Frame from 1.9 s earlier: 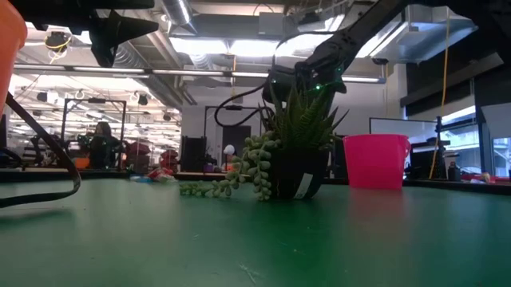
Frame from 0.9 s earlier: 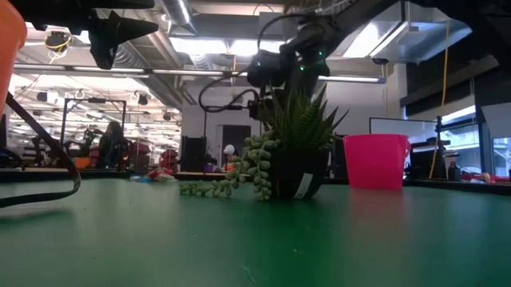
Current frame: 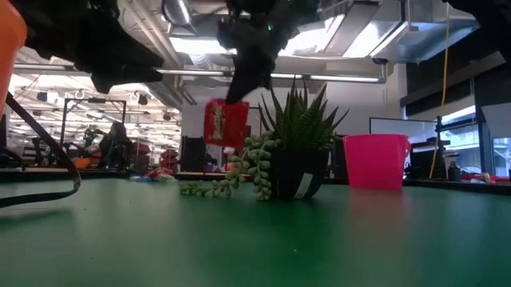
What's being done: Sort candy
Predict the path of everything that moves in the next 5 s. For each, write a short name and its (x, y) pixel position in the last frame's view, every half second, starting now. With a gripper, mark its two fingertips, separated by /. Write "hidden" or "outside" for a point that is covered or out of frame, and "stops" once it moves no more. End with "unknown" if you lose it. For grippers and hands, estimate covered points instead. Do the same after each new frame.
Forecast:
red Skittles packet: (226, 123) (204, 88) (201, 87) (179, 66) (144, 31) hidden hidden hidden hidden hidden hidden
robot's left gripper: (163, 77)/(164, 65) (177, 81)/(180, 67) (196, 88)/(198, 77) (193, 75)/(193, 75) (140, 26)/(140, 26) outside outside outside (98, 31)/(95, 21) (148, 80)/(151, 73) (161, 148)/(166, 149)
robot's right gripper: (229, 105)/(229, 105) (212, 67)/(212, 67) (210, 63)/(210, 63) (211, 61)/(211, 61) (231, 5)/(232, 8) (253, 14)/(254, 17) (256, 19)/(256, 21) (257, 20)/(257, 23) (262, 6)/(262, 8) (270, 18)/(270, 21) (283, 33)/(283, 35)

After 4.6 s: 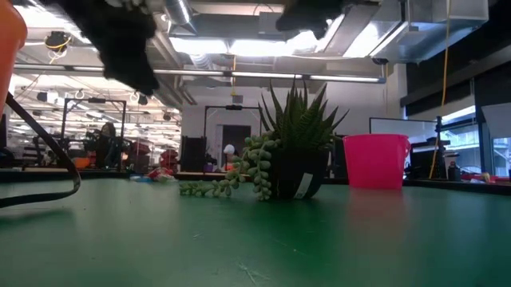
green candy in clear wrapper: (165, 179) (166, 179) (166, 179) (170, 170) (203, 85) (224, 26) (225, 15) (224, 11) (226, 8) (264, 29) hidden
robot's left gripper: (153, 95)/(157, 89) (160, 158)/(166, 159) (165, 179)/(172, 183) (168, 179)/(168, 179) (210, 69)/(210, 69) (220, 10)/(220, 10) outside outside (228, 11)/outside (196, 26)/(198, 16) (179, 51)/(182, 45)
robot's right gripper: (276, 24)/(276, 27) (285, 37)/(285, 40) (286, 38)/(286, 41) (287, 39)/(287, 42) (280, 31)/(280, 33) (258, 32)/(257, 44) (227, 20)/(228, 35) (224, 13)/(224, 22) (227, 19)/(227, 23) (267, 43)/(267, 45) (338, 87)/(340, 88)

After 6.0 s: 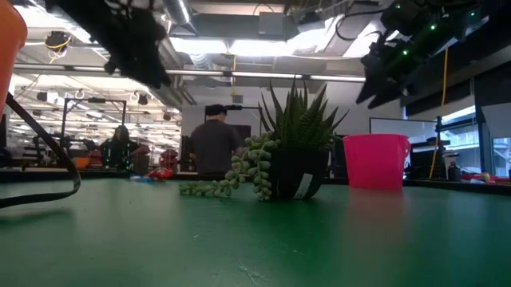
small red candy packet: (161, 174) (161, 174) (161, 174) (161, 174) (163, 174) (168, 90) (46, 22) hidden hidden hidden hidden
robot's left gripper: (161, 87)/(170, 84) (149, 144)/(159, 145) (157, 156)/(167, 158) (157, 171)/(165, 172) (162, 171)/(162, 171) (162, 89)/(162, 89) outside outside outside (81, 60)/(70, 50) (111, 67)/(107, 58)
robot's right gripper: (358, 104)/(369, 108) (335, 75)/(342, 85) (332, 71)/(338, 80) (330, 68)/(336, 77) (328, 60)/(333, 71) stops

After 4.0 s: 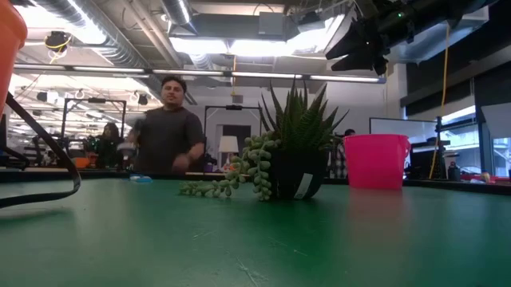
blue wrapped candy: (141, 179) (141, 179) (141, 179) (141, 179) (141, 179) (141, 179) (141, 179) (141, 179) (141, 179) (148, 181) (154, 183)
robot's left gripper: outside (81, 60)/(70, 50) (111, 67)/(107, 58) (108, 95)/(109, 90) (113, 106)/(117, 103) (130, 132)/(142, 131) (130, 151)/(145, 150) (133, 165)/(150, 164) (129, 158)/(146, 160) (129, 179)/(146, 181) (134, 179)/(144, 179)
robot's right gripper: (326, 58)/(332, 69) (326, 58)/(331, 69) (325, 60)/(330, 71) (320, 69)/(326, 79) stops

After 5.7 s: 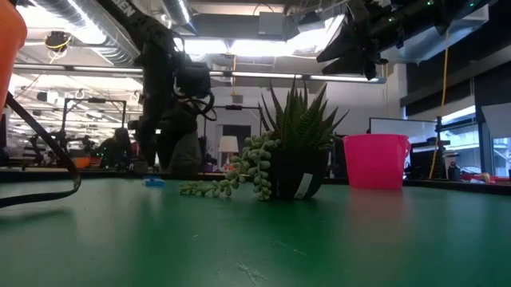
blue wrapped candy: (154, 183) (154, 183) (152, 183) (146, 183) (166, 146) (185, 119) (203, 97) (221, 75) (224, 72) (217, 136) (212, 184)
robot's left gripper: (153, 165)/(165, 168) (148, 171)/(163, 172) (145, 184)/(158, 185) (149, 183)/(154, 183) (161, 161)/(161, 161) (215, 62)/(215, 62) (229, 43)/(229, 43) (228, 44)/(228, 44) (228, 44)/(228, 44) (214, 23)/(219, 15) (205, 58)/(209, 51)
robot's right gripper: (317, 61)/(322, 72) (317, 58)/(321, 70) (316, 56)/(321, 68) (316, 56)/(321, 68) (316, 55)/(320, 68) (295, 35)/(298, 51) (243, 39)/(250, 55) (216, 56)/(224, 71) (219, 62)/(220, 64) (217, 49)/(217, 51) (256, 37)/(257, 40)

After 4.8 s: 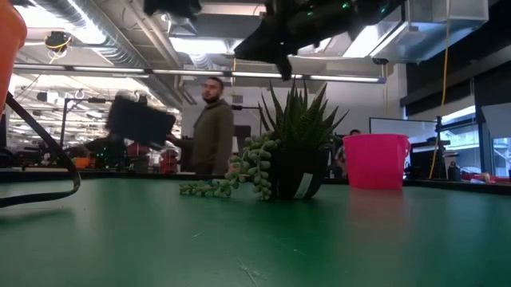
blue wrapped candy: (212, 184) (212, 184) (212, 184) (213, 175) (219, 130) (225, 85) (229, 50) (229, 30) (233, 15) (238, 11) hidden
robot's left gripper: (196, 19)/(200, 10) (220, 118)/(221, 119) (219, 171)/(217, 178) (220, 180)/(217, 190) (220, 185)/(219, 187) (225, 100)/(225, 100) (219, 16)/(219, 16) (225, 3)/(225, 3) (226, 6)/(226, 6) outside outside
robot's right gripper: (233, 52)/(233, 55) (285, 16)/(286, 19) (288, 29)/(289, 31) (288, 29)/(289, 32) (289, 31)/(290, 34) (287, 31)/(288, 33) (250, 21)/(251, 30) (226, 29)/(228, 39) (224, 29)/(224, 31) (266, 9)/(265, 12) outside

